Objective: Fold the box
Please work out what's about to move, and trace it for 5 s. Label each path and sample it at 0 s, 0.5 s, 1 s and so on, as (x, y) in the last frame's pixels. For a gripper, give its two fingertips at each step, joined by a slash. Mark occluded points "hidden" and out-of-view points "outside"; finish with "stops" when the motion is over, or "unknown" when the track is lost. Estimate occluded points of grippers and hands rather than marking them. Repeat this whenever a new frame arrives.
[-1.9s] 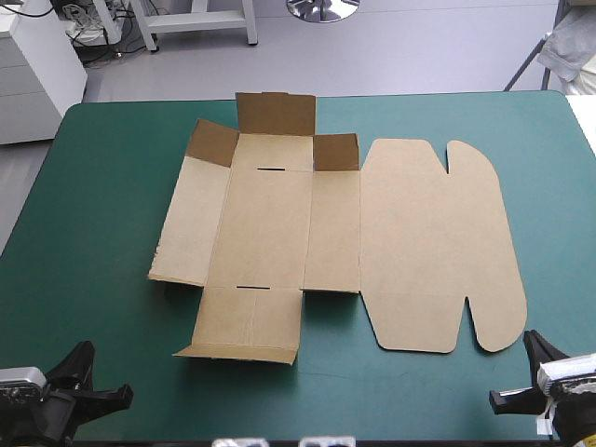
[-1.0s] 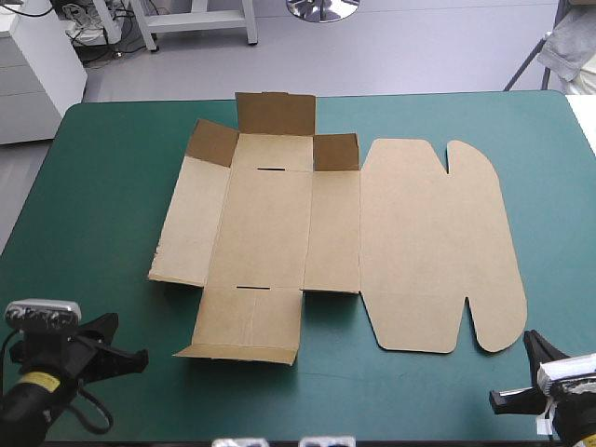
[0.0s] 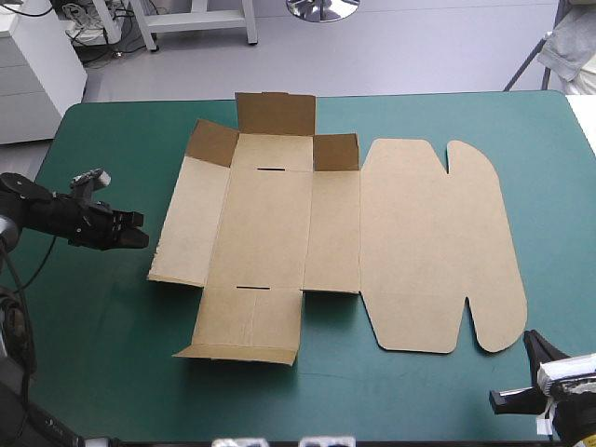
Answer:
brown cardboard box: (339, 233) (339, 233) (339, 233) (340, 233) (293, 231) (311, 278) (315, 286) (330, 295) (345, 306) (350, 309) (351, 311)
left gripper: (148, 240)/(143, 220) (136, 248)/(168, 233) (159, 250)/(182, 239) (184, 251)/(195, 245) (154, 226)/(160, 222) (205, 212)/(213, 215) (245, 144)/(249, 158) (270, 160)/(272, 175) (293, 181)/(293, 197) (300, 188)/(299, 204) (300, 190)/(299, 206)
right gripper: (528, 332)/(492, 401) (528, 332)/(492, 401) (528, 332)/(492, 401) (528, 332)/(492, 401) (527, 332)/(491, 401) (523, 332)/(488, 402) (514, 333)/(483, 402) (505, 329)/(477, 394) (497, 325)/(471, 385) (490, 250)/(464, 297) (477, 147)/(450, 178)

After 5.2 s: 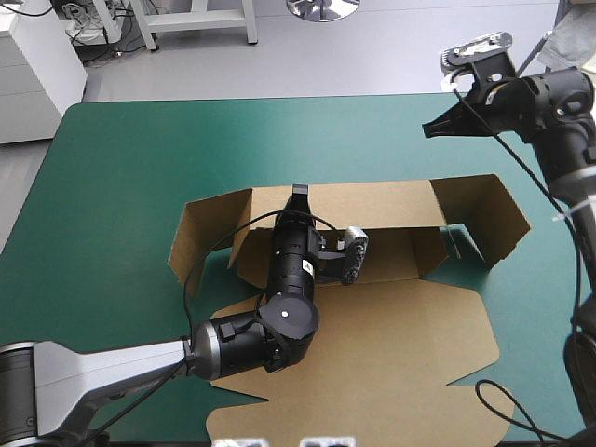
brown cardboard box: (351, 311) (351, 311) (346, 307) (336, 307) (334, 307) (334, 307) (334, 307) (333, 307) (332, 306) (340, 301) (342, 287)
left gripper: (300, 190)/(299, 206) (301, 190)/(301, 206) (295, 182)/(294, 198) (287, 178)/(286, 194) (287, 178)/(286, 194) (288, 178)/(287, 194) (288, 178)/(287, 194) (289, 178)/(288, 194) (289, 176)/(288, 192) (302, 177)/(298, 210) (315, 192)/(309, 240)
right gripper: (453, 109)/(425, 131) (473, 144)/(447, 155) (471, 181)/(465, 175) (462, 218)/(456, 209) (444, 243)/(444, 251) (429, 245)/(431, 251) (413, 255)/(416, 261) (393, 254)/(397, 262) (403, 238)/(412, 243) (416, 224)/(428, 227) (417, 205)/(429, 208)

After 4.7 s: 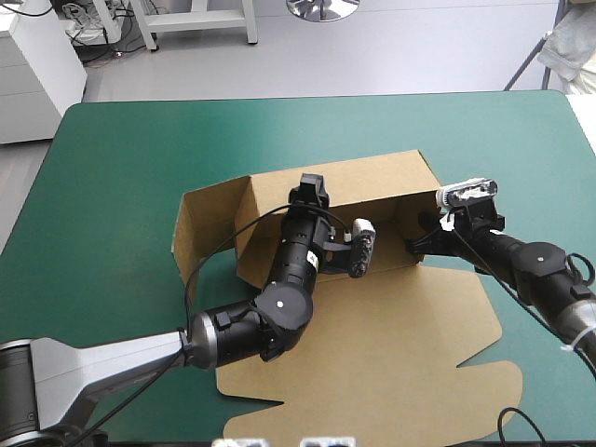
brown cardboard box: (347, 298) (338, 279) (339, 280) (339, 280) (339, 281) (343, 294) (343, 311) (340, 314) (343, 304) (346, 297) (349, 299)
left gripper: (312, 178)/(305, 225) (314, 202)/(311, 253) (236, 197)/(313, 290) (159, 203)/(200, 262) (95, 208)/(107, 238) (103, 208)/(115, 240) (108, 209)/(119, 241) (110, 209)/(120, 241) (114, 210)/(121, 242) stops
right gripper: (420, 218)/(432, 222) (414, 195)/(426, 198) (413, 192)/(426, 196) (414, 193)/(426, 197) (415, 195)/(427, 199) (424, 207)/(437, 210) (435, 232)/(448, 233) (431, 235)/(443, 234) (419, 211)/(431, 210) (409, 193)/(420, 191) (402, 190)/(419, 188)

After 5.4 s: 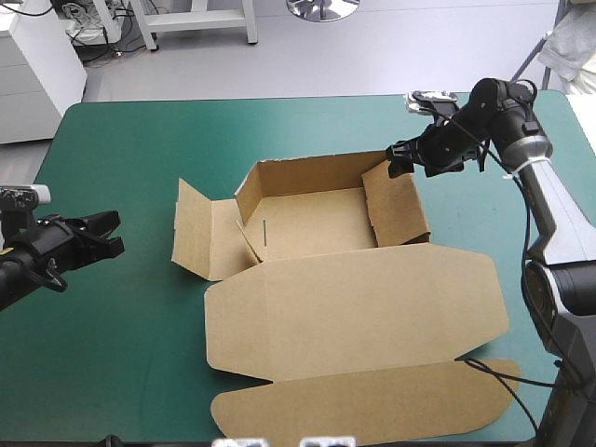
brown cardboard box: (346, 302) (346, 302) (346, 302) (352, 299) (362, 275) (350, 216) (340, 217) (335, 228) (344, 249) (350, 256) (355, 255)
left gripper: (116, 215)/(122, 245) (118, 214)/(123, 245) (121, 214)/(124, 244) (122, 213)/(124, 244) (119, 207)/(121, 235) (108, 192)/(111, 212) (130, 199)/(134, 212) (153, 204)/(157, 213) (167, 200)/(171, 208) (187, 194)/(191, 201) (211, 187)/(214, 193)
right gripper: (391, 174)/(428, 174) (402, 184)/(439, 181) (398, 226)/(429, 225) (414, 220)/(427, 216) (433, 192)/(444, 188) (462, 158)/(474, 156) (456, 153)/(469, 152) (444, 155)/(456, 155) (423, 167)/(435, 165) (416, 171)/(427, 169) (416, 171)/(427, 169)

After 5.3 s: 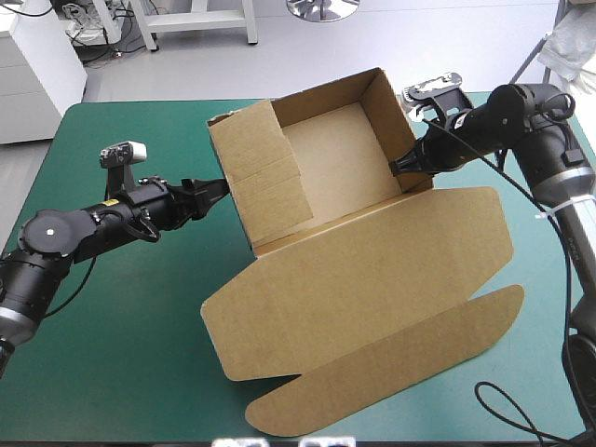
brown cardboard box: (358, 255) (362, 260) (365, 265) (364, 265) (363, 266) (362, 266) (358, 267) (358, 266) (358, 266) (364, 264) (355, 256)
left gripper: (224, 183)/(227, 189) (237, 181)/(240, 187) (248, 181)/(252, 187) (253, 186)/(259, 196) (258, 192)/(266, 206) (261, 194)/(270, 210) (261, 192)/(270, 208) (261, 191)/(270, 207) (260, 192)/(269, 207) (247, 213)/(257, 215) (230, 213)/(242, 208)
right gripper: (415, 171)/(426, 169) (416, 175)/(428, 172) (416, 178)/(428, 174) (411, 179)/(422, 176) (405, 181)/(416, 177) (402, 182)/(413, 178) (397, 185)/(408, 181) (395, 185)/(406, 182) (391, 187)/(402, 183) (395, 187)/(406, 182) (397, 183)/(408, 179)

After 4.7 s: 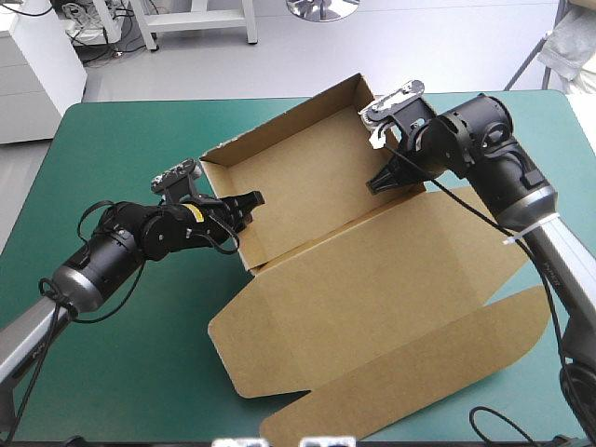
brown cardboard box: (368, 263) (346, 251) (336, 269) (331, 294) (329, 293) (329, 292) (329, 292) (329, 292) (329, 292) (332, 291) (348, 285)
left gripper: (240, 225)/(250, 220) (223, 203)/(234, 198) (223, 208)/(235, 205) (229, 219)/(239, 219) (222, 221)/(250, 221) (217, 185)/(258, 179) (201, 152)/(241, 146) (170, 187)/(199, 197) (129, 291)/(142, 340) (123, 344)/(138, 403) (123, 346)/(142, 404)
right gripper: (398, 186)/(409, 182) (397, 181)/(408, 178) (393, 195)/(403, 192) (388, 214)/(398, 210) (377, 219)/(411, 213) (362, 173)/(405, 166) (372, 153)/(415, 147) (380, 156)/(421, 149) (372, 187)/(412, 178) (371, 208)/(407, 200) (391, 199)/(401, 195)

